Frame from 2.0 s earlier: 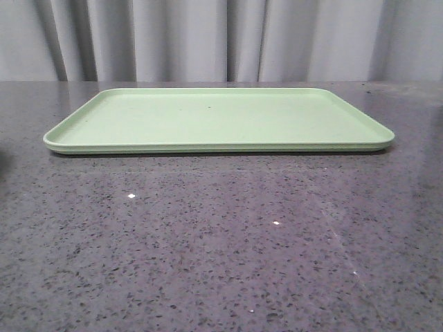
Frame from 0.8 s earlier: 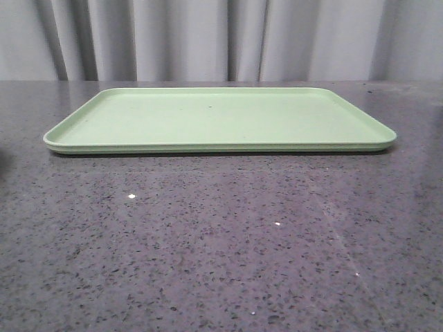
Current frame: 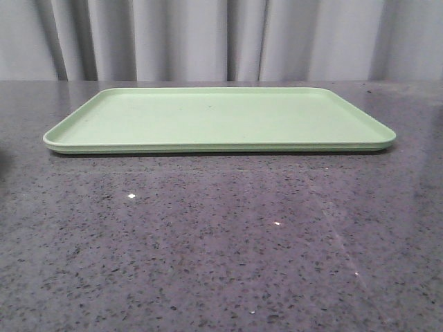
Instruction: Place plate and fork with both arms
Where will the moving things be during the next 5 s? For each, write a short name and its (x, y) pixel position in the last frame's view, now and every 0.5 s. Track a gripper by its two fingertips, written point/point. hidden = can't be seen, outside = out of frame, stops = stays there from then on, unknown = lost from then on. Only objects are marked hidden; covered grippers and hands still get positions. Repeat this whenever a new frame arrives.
pale pink plate: hidden hidden hidden hidden hidden hidden hidden hidden hidden (3, 109) (88, 81)

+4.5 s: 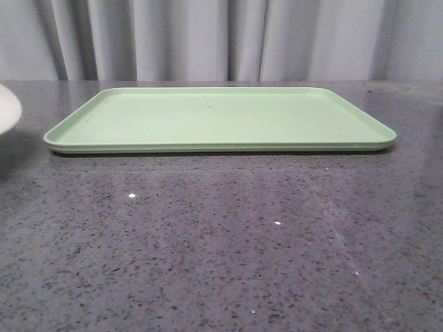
pale pink plate: (3, 109) (88, 81) (173, 54) (208, 93) (207, 106) (207, 111) stops
yellow plastic fork: hidden hidden (213, 48) (232, 92) (231, 104) (231, 109) stops
light blue spoon: hidden hidden (179, 48) (200, 92) (200, 103) (200, 108) stops
robot's left gripper: outside outside (92, 47)/(94, 46) (137, 95)/(139, 94) (136, 102)/(141, 99) (129, 107)/(147, 95) (81, 54)/(103, 44) outside outside stops

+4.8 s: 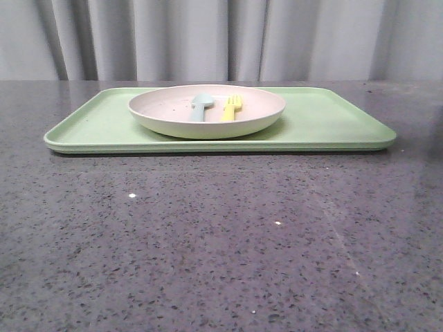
yellow plastic fork: (231, 109) (231, 109) (231, 109) (231, 109) (234, 107) (244, 88) (272, 63) (309, 77) (305, 103) (302, 118) (302, 118)
robot's right gripper: outside (233, 28)/(276, 35) (223, 87)/(263, 92) (220, 106)/(259, 110) (230, 110)/(242, 111) (231, 91)/(237, 92) (271, 48)/(277, 49) (304, 79)/(310, 79) (305, 89)/(313, 90) (296, 93)/(320, 94) (304, 57)/(329, 59)

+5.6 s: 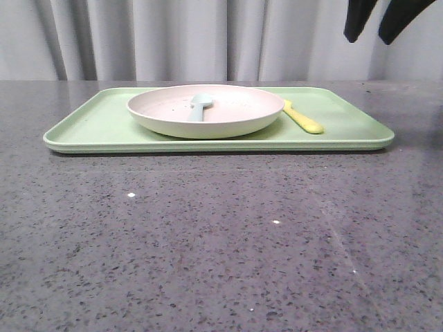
robot's right gripper: (354, 33)/(384, 37) (416, 13)/outside outside outside stops

